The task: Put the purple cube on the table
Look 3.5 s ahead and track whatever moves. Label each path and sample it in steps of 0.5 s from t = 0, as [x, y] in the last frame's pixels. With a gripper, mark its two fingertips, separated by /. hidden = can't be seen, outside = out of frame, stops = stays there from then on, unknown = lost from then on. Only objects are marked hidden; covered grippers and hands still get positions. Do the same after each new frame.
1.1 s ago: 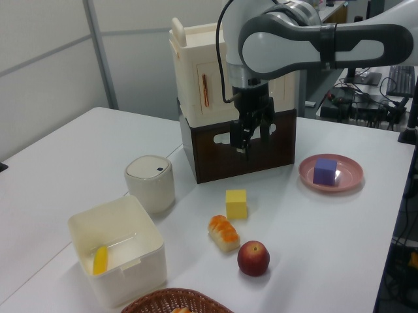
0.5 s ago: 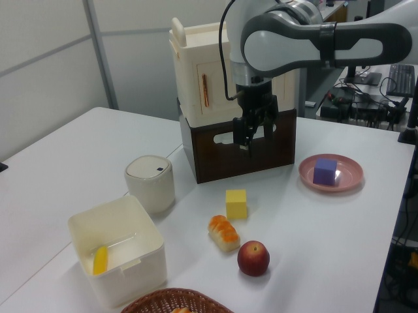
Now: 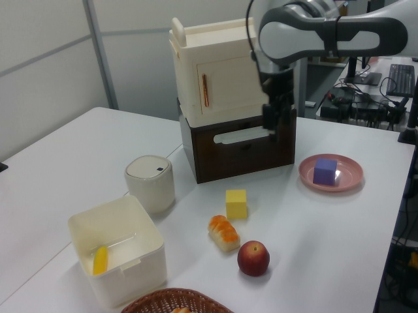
purple cube: [325, 171] [325, 171] [325, 171] [325, 171] [324, 170] [312, 160] [270, 181] [258, 207]
gripper: [286, 125]/[274, 141] [317, 125]/[312, 139] [323, 148]/[320, 162] [326, 158]/[323, 172] [325, 167]/[323, 176] [312, 155]/[309, 164] [269, 175]/[263, 187] [253, 185]/[241, 205]

